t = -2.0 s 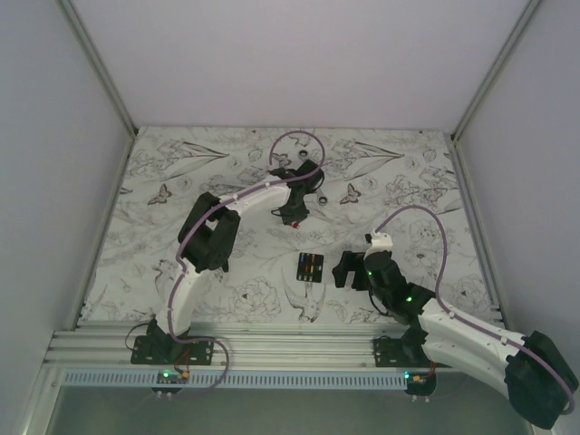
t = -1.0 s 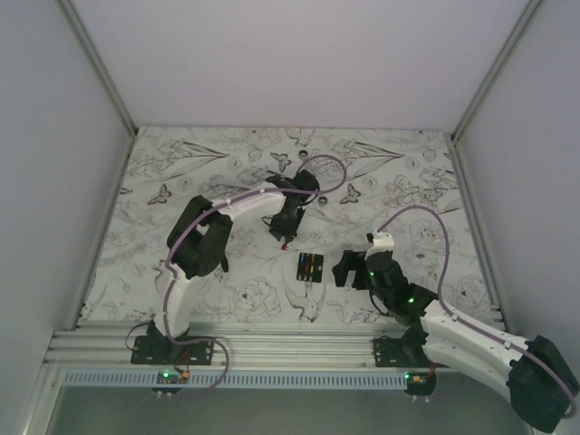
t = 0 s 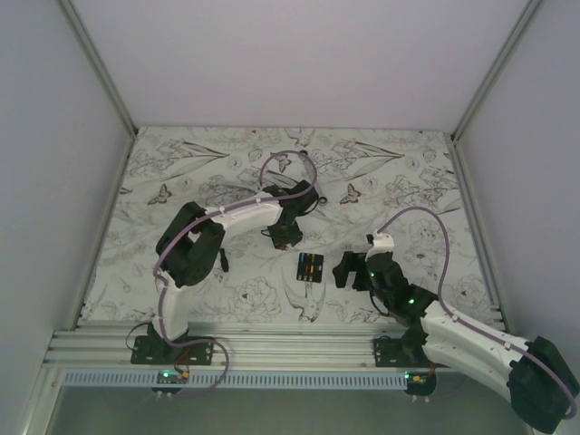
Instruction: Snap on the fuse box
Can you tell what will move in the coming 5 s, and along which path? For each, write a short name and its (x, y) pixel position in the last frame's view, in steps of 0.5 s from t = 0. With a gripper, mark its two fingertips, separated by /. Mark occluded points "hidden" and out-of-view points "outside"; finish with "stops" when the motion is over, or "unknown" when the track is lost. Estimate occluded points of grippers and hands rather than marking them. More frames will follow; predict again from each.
small red fuse: (285, 247) (287, 250) (287, 251) (287, 251) (287, 251) (289, 249) (292, 247) (304, 234) (311, 234) stops
robot's left gripper: (283, 249)/(292, 246) (283, 250)/(291, 246) (282, 251)/(293, 250) (285, 250)/(295, 252) (284, 249)/(293, 252) (286, 250)/(291, 252) (290, 247)/(296, 247) (304, 233)/(310, 232) (309, 233)/(315, 232) stops
robot's right gripper: (334, 269)/(361, 268) (334, 270)/(361, 269) (334, 270)/(361, 269) (334, 270)/(361, 269) (334, 271)/(362, 269) (334, 271)/(362, 269) (320, 267)/(345, 263) (310, 250)/(324, 244) (308, 244)/(317, 239) (309, 240)/(313, 237) (311, 239)/(311, 239)

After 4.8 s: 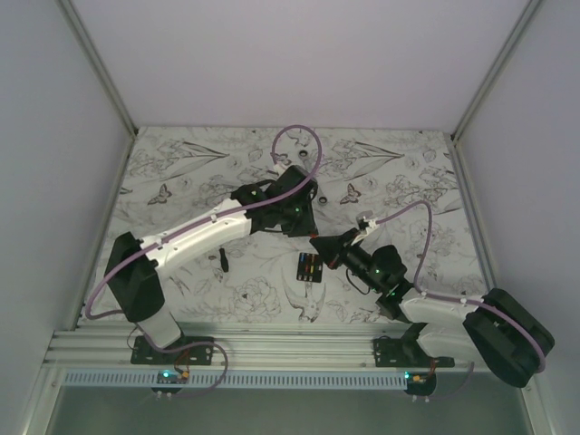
small red fuse: (314, 236) (314, 236) (308, 239) (305, 252) (305, 255) (305, 256) hidden hidden hidden hidden hidden
robot's left gripper: (311, 234)/(318, 233) (305, 233)/(317, 232) (291, 225)/(306, 235) (293, 241)/(298, 251) (303, 252)/(305, 258) (306, 257)/(306, 259) (305, 257)/(305, 258) (290, 248)/(291, 248) (296, 258)/(297, 258) (301, 263)/(302, 263) (300, 266)/(301, 267)
robot's right gripper: (311, 239)/(312, 238) (312, 238)/(312, 238) (308, 243)/(308, 243) (306, 255)/(306, 255) (305, 259)/(305, 259) (305, 261)/(305, 261) (306, 260)/(309, 253) (332, 246)/(353, 235) (358, 241)/(387, 239) (362, 240)/(392, 241) (362, 242)/(392, 242)

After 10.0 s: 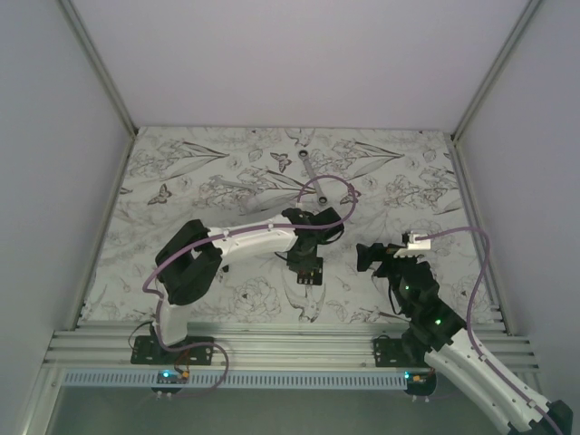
robot's left gripper: (300, 272)/(304, 273) (301, 273)/(303, 273) (301, 275)/(302, 275) (300, 275)/(301, 275) (292, 271)/(298, 270) (253, 267)/(274, 264) (227, 268)/(257, 260) (220, 266)/(252, 258) stops
robot's right gripper: (359, 244)/(388, 243) (358, 244)/(388, 243) (358, 244)/(388, 243) (358, 244)/(388, 243) (340, 255)/(367, 249) (316, 276)/(342, 264) (315, 288)/(341, 274) (322, 275)/(350, 263) (309, 256)/(321, 251) (303, 263)/(306, 262) (304, 263)/(305, 263)

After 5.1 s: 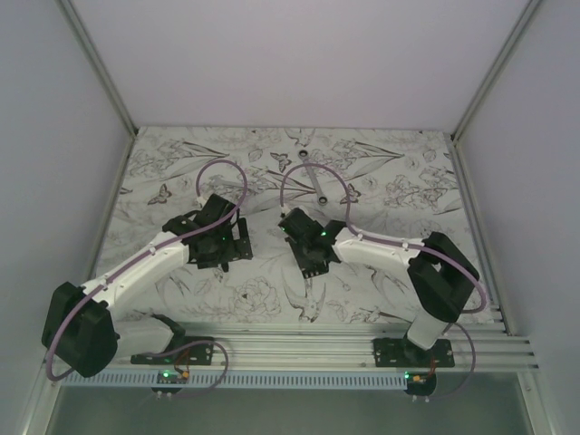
small red fuse: hidden hidden (308, 262) (306, 261) hidden (318, 269) hidden hidden hidden (318, 269) (318, 269)
robot's left gripper: (218, 264)/(250, 256) (218, 264)/(250, 256) (217, 265)/(250, 257) (218, 264)/(250, 257) (218, 264)/(250, 256) (217, 264)/(249, 257) (217, 264)/(249, 256) (217, 264)/(250, 256) (227, 245)/(259, 238) (241, 212)/(270, 205) (239, 209)/(261, 203)
robot's right gripper: (303, 263)/(304, 263) (301, 259)/(301, 259) (300, 259)/(300, 259) (298, 258)/(298, 258) (304, 261)/(304, 260) (310, 263)/(317, 259) (316, 269)/(321, 267) (319, 269)/(320, 269) (320, 258)/(330, 253) (333, 261)/(359, 253) (327, 258)/(353, 252)

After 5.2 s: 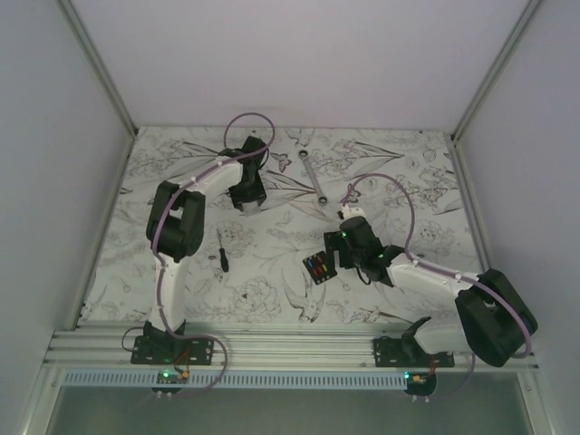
clear plastic fuse box cover: (250, 204) (254, 217) (274, 240) (307, 257) (311, 263) (312, 267) (312, 270) (314, 273) (314, 274) (314, 272) (314, 269)
robot's left gripper: (245, 210)/(259, 206) (251, 224)/(267, 220) (266, 246)/(283, 246) (299, 256)/(314, 263) (304, 263)/(318, 271) (305, 263)/(320, 270) (305, 266)/(321, 272) (301, 270)/(322, 276) (294, 264)/(309, 267) (300, 269)/(308, 269) (302, 275)/(308, 274)
robot's right gripper: (327, 258)/(353, 253) (331, 269)/(346, 267) (325, 275)/(343, 272) (353, 262)/(381, 265) (354, 266)/(385, 268) (354, 266)/(384, 269) (354, 267)/(384, 269) (348, 267)/(378, 268) (331, 273)/(352, 271) (316, 266)/(332, 265) (316, 267)/(321, 267)

